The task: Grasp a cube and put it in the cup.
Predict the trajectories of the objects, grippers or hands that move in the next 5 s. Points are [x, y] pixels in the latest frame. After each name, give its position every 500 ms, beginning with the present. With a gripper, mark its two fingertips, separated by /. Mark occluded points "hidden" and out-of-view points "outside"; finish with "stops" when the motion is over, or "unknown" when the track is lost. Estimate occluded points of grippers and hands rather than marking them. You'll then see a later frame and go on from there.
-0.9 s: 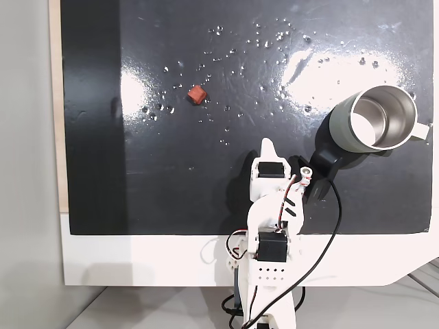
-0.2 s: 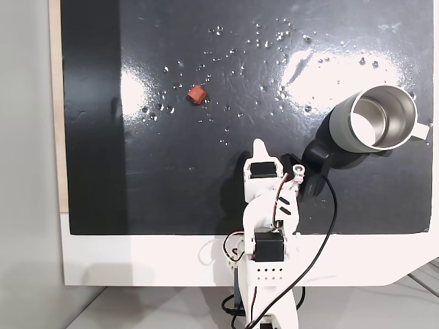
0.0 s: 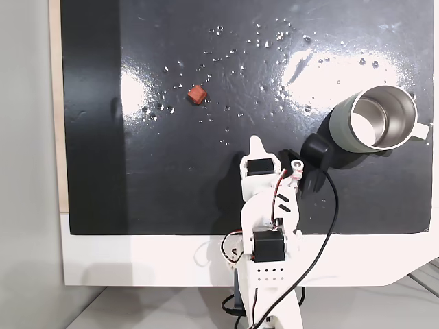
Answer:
gripper: [257, 139]/[257, 139] [232, 99]/[232, 99] [203, 91]/[203, 91] [192, 94]/[191, 94] [195, 102]/[186, 84] [200, 105]/[185, 76] [202, 105]/[189, 78] [204, 104]/[199, 93] [206, 105]/[202, 98] [206, 80]/[203, 72] [227, 70]/[225, 63]

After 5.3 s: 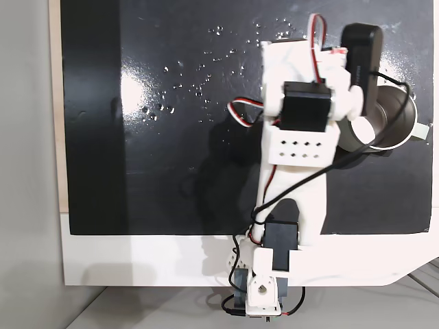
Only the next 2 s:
small red cube: hidden [353, 95] [374, 130] [380, 137] [378, 131]
gripper: [282, 67]/[282, 59] [362, 102]/[364, 95] [383, 147]/[386, 141] [384, 146]/[387, 141] [383, 140]/[394, 116]

